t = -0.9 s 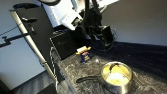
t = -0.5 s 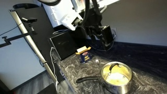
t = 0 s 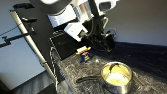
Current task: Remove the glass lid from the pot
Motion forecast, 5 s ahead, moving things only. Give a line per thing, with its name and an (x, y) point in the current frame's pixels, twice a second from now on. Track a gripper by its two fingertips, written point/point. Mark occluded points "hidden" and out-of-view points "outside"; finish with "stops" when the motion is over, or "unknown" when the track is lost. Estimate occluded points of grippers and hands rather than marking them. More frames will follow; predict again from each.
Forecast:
glass lid with black handle: (117, 73) (117, 73) (117, 73) (117, 73) (115, 69) (114, 66) (101, 65) (87, 65) (76, 65) (79, 69) (83, 71)
gripper: (110, 54)/(98, 47) (116, 65)/(104, 57) (119, 69)/(107, 61) (117, 70)/(111, 66) (115, 69)/(113, 68) (114, 62)/(112, 61) (97, 56)/(96, 56) (80, 55)/(79, 55) (76, 61)/(75, 61) (79, 65)/(78, 65) (82, 67)/(80, 67)

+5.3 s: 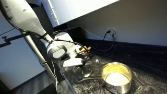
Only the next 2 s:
gripper: (84, 68)/(82, 68) (86, 67)/(83, 67) (89, 62)/(81, 63) (88, 54)/(79, 55) (86, 51)/(77, 53)

